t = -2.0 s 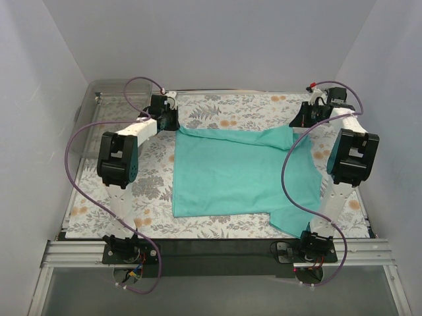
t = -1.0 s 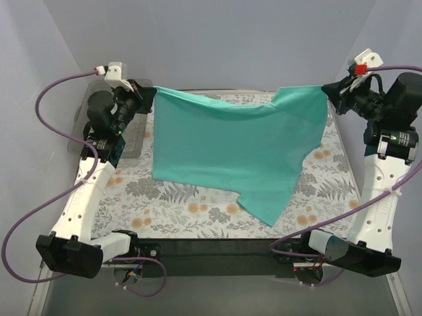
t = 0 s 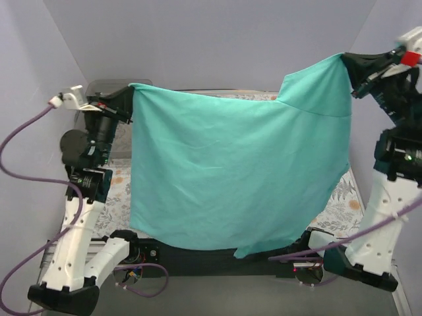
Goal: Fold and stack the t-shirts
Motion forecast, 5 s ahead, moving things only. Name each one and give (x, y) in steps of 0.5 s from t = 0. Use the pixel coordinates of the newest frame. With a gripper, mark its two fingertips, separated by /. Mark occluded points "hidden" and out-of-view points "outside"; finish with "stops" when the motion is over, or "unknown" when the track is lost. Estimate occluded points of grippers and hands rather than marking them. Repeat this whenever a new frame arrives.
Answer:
teal t-shirt: (239, 161) (226, 187) (224, 181) (222, 175) (222, 174) (222, 176) (222, 179) (222, 181) (221, 182) stops
robot's left gripper: (129, 85)/(132, 84) (164, 121)/(166, 120) (168, 113)/(170, 112) (168, 109)/(170, 109) (168, 109)/(170, 108) (165, 117)/(167, 116) (164, 116)/(166, 115) (162, 121)/(164, 120) (160, 119)/(162, 118) (158, 122)/(161, 121) (157, 122)/(160, 122)
robot's right gripper: (343, 51)/(346, 50) (284, 115)/(285, 114) (276, 107)/(277, 106) (278, 102)/(279, 101) (276, 110)/(276, 109) (276, 118)/(277, 117) (276, 126)/(277, 125) (276, 130)/(277, 129) (275, 136)/(276, 136) (274, 139)/(274, 138) (269, 147)/(270, 146)

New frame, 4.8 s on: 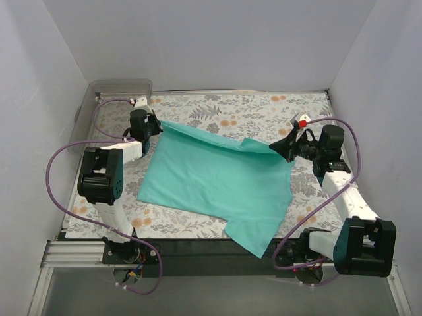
robot's left gripper: (158, 122)/(160, 122) (157, 123)/(159, 122) (156, 126)/(158, 125) (155, 128)/(157, 128) (152, 129)/(154, 128) (152, 131)/(154, 131) (152, 132)/(154, 131) (152, 133)/(154, 133) (152, 132)/(154, 132) (147, 134)/(159, 132) (145, 126)/(159, 124)
robot's right gripper: (269, 145)/(270, 144) (269, 151)/(270, 150) (269, 154)/(270, 153) (268, 158)/(269, 157) (268, 162)/(269, 161) (270, 161)/(271, 160) (272, 161)/(273, 160) (272, 161)/(273, 160) (273, 161)/(273, 160) (271, 164)/(276, 157) (270, 166)/(277, 158)

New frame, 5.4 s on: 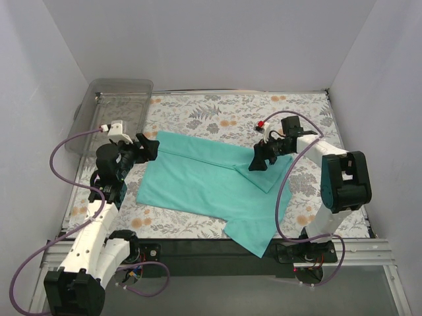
robot's left gripper: (142, 142)/(158, 141) (141, 151)/(158, 149) (141, 151)/(158, 149) (140, 150)/(157, 149) (140, 151)/(157, 149) (140, 150)/(157, 149) (140, 150)/(157, 149) (140, 150)/(157, 149) (146, 157)/(164, 151) (173, 138)/(184, 131) (175, 133)/(187, 125)
robot's right gripper: (249, 168)/(255, 160) (243, 175)/(247, 167) (239, 187)/(243, 177) (233, 197)/(235, 187) (240, 182)/(243, 172) (237, 185)/(240, 176) (233, 188)/(236, 180) (231, 189)/(234, 181) (270, 152)/(277, 145) (289, 157)/(296, 157) (285, 158)/(290, 160)

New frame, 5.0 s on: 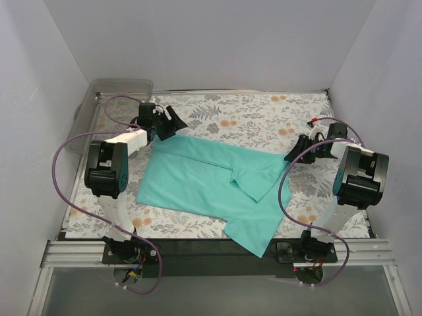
teal t-shirt: (218, 187) (218, 187) (220, 188) (220, 188) (220, 188) (220, 188) (220, 187) (231, 177) (244, 165) stops
robot's left gripper: (175, 133)/(186, 125) (173, 138)/(185, 130) (172, 138)/(184, 130) (173, 121)/(187, 115) (148, 139)/(168, 135) (148, 161)/(167, 155) (148, 164)/(167, 158) (148, 165)/(167, 159) (150, 166)/(169, 159) (168, 178)/(183, 172) (173, 208)/(185, 202)
robot's right gripper: (285, 158)/(290, 160) (287, 159)/(288, 159) (292, 161)/(293, 162) (296, 155)/(305, 153) (278, 178)/(282, 169) (289, 157)/(297, 152) (289, 160)/(293, 158) (291, 146)/(293, 146) (298, 116)/(304, 113) (297, 126)/(308, 118) (298, 177)/(308, 171)

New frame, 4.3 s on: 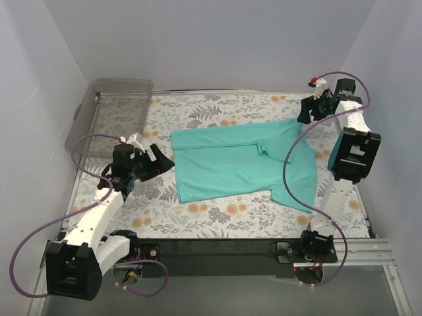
robot's left gripper: (159, 170)/(174, 163) (176, 202)/(188, 197) (177, 204)/(186, 198) (179, 201)/(182, 199) (176, 197)/(195, 192) (181, 178)/(195, 195) (182, 199)/(186, 212) (181, 196)/(185, 207) (183, 198)/(184, 201) stops
robot's right gripper: (298, 120)/(309, 114) (296, 165)/(306, 158) (301, 180)/(311, 174) (302, 186)/(313, 180) (303, 187)/(313, 180) (302, 187)/(312, 180) (302, 188)/(312, 181) (302, 186)/(312, 179) (303, 188)/(312, 181) (308, 200)/(316, 190) (312, 207)/(318, 197)

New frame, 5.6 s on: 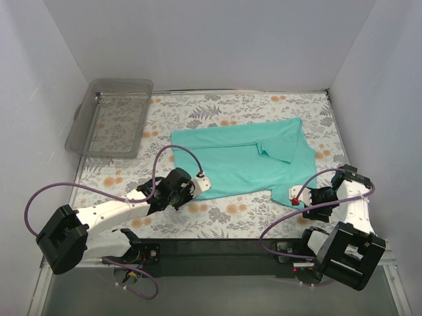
teal t-shirt: (245, 163) (245, 163) (245, 161) (244, 160) (244, 159) (243, 155) (244, 153) (245, 152) (245, 150) stops
robot's left gripper: (184, 196)/(185, 198) (184, 197)/(185, 199) (184, 196)/(185, 199) (183, 196)/(184, 198) (184, 193)/(186, 195) (187, 181)/(189, 183) (182, 178)/(184, 180) (180, 173)/(182, 175) (178, 166)/(180, 168) (177, 161)/(179, 162) (175, 158)/(177, 160)
robot's right gripper: (310, 219)/(309, 204) (308, 218)/(307, 207) (309, 215)/(308, 210) (309, 202)/(309, 200) (310, 185)/(310, 183) (312, 163)/(312, 161) (311, 153)/(311, 152) (309, 142)/(309, 141) (302, 133)/(303, 132) (300, 130)/(300, 129) (297, 124)/(298, 123)

